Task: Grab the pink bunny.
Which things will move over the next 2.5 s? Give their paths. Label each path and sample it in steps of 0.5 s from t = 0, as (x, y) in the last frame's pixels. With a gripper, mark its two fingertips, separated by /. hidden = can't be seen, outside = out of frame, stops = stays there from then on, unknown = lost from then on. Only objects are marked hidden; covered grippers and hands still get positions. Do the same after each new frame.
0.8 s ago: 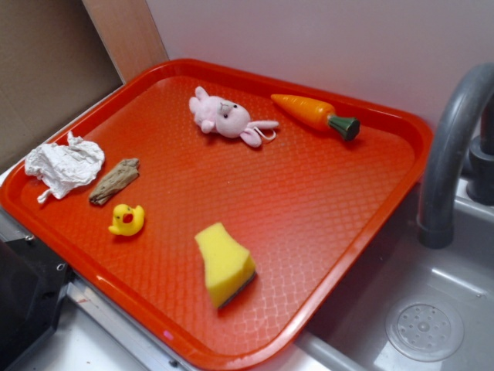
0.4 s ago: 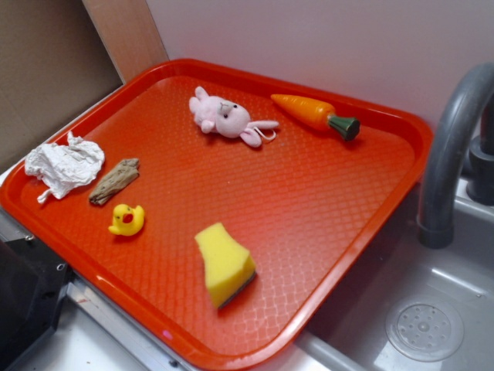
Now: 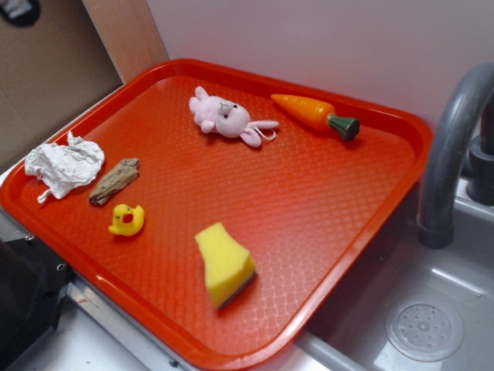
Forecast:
pink plush bunny: (228, 118) (228, 118) (228, 118) (225, 120) (210, 120) (188, 96)
black robot gripper: (23, 20)/(58, 0) (88, 38)/(124, 0) (174, 92)/(211, 46) (197, 134)/(230, 98) (194, 149)/(215, 114) (193, 128)/(194, 91)

